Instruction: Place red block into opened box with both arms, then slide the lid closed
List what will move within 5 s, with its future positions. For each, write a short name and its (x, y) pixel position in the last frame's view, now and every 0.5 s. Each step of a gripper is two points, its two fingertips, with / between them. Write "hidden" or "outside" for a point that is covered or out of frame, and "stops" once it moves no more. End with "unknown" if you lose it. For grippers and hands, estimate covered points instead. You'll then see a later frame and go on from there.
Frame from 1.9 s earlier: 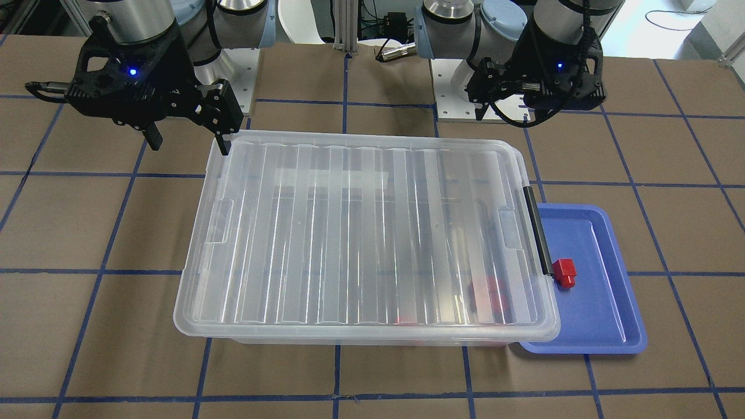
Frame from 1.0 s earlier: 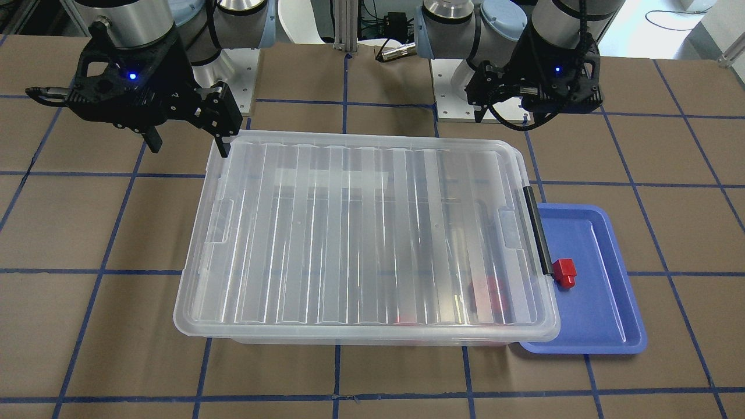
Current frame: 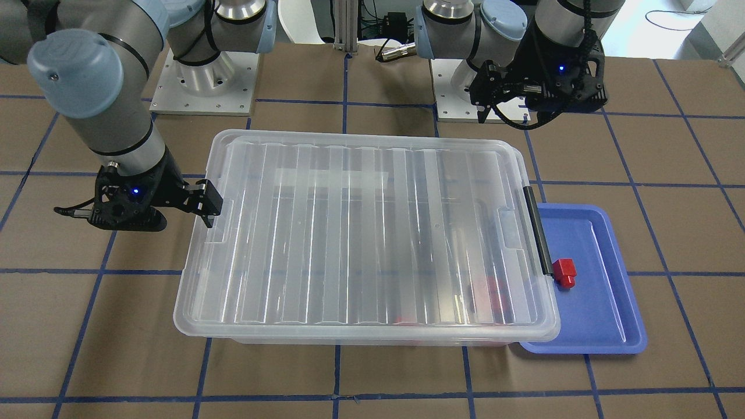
clear plastic lid: (365, 233) (350, 232) (334, 230) (319, 229) (297, 228) (273, 227) (248, 226) (225, 225) stops
red block: (565, 272) (565, 272) (565, 272) (565, 272) (565, 272) (565, 272) (565, 272) (565, 272) (583, 270) (602, 269) (586, 257)
robot's left gripper: (536, 122)/(482, 121) (570, 136)/(517, 135) (637, 160)/(586, 154) (647, 209)/(599, 203) (633, 238)/(588, 233) (619, 266)/(577, 264) (595, 275)/(558, 275) (582, 272)/(547, 272) (569, 268)/(545, 268) (581, 266)/(567, 266) (629, 243)/(612, 242)
robot's right gripper: (208, 220)/(156, 218) (211, 232)/(160, 231) (190, 234)/(138, 234) (162, 233)/(108, 236) (137, 231)/(82, 236) (111, 229)/(55, 236) (82, 226)/(25, 233) (64, 221)/(7, 228) (57, 216)/outside (16, 161)/outside (21, 112)/outside

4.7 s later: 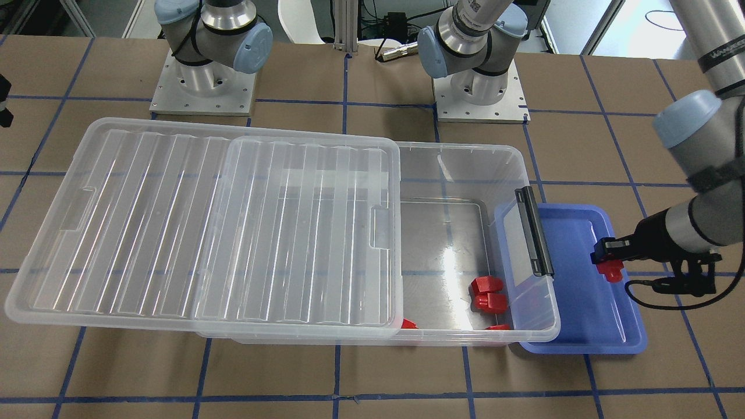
red block: (610, 268) (565, 248) (520, 228) (497, 230) (480, 239) (462, 248) (457, 252) stops
robot's left gripper: (606, 259)/(590, 259) (620, 232)/(601, 231) (530, 214)/(511, 214) (482, 223)/(465, 223) (468, 233)/(452, 233) (462, 239)/(447, 239) (458, 247)/(444, 246) (456, 248)/(442, 248) (469, 249)/(435, 249) (487, 244)/(444, 243) (528, 201)/(476, 199)
robot's right gripper: (8, 125)/outside (55, 119)/outside (178, 162)/(113, 158) (194, 173)/(129, 167) (194, 170)/(128, 164) (201, 168)/(137, 164) (204, 168)/(140, 165) (205, 169)/(141, 166) (203, 170)/(140, 167) (169, 172)/(104, 169) (111, 162)/(42, 162)

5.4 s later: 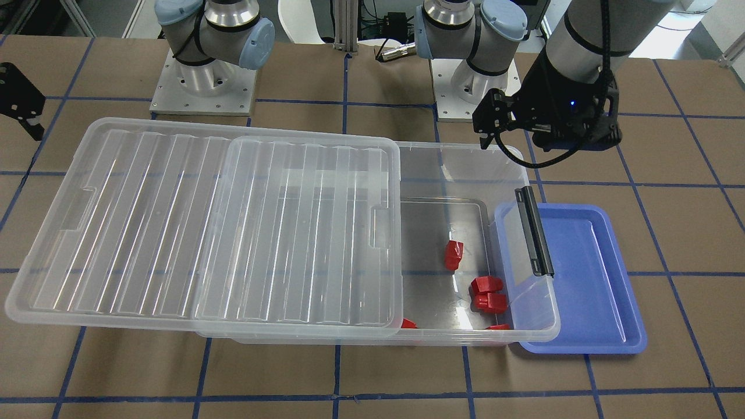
clear plastic lid: (223, 225) (223, 225) (224, 225) (242, 226) (259, 227) (286, 229) (320, 231) (355, 232) (363, 233) stops
robot's left gripper: (540, 147)/(484, 145) (535, 133)/(481, 131) stops
robot's right gripper: (37, 136)/outside outside (27, 186)/outside (46, 195)/outside (76, 204)/(25, 206) (121, 211)/(72, 210) (160, 215)/(111, 214) (187, 219)/(137, 218) (181, 221)/(129, 221) (162, 190)/(104, 188) (198, 153)/(137, 148)

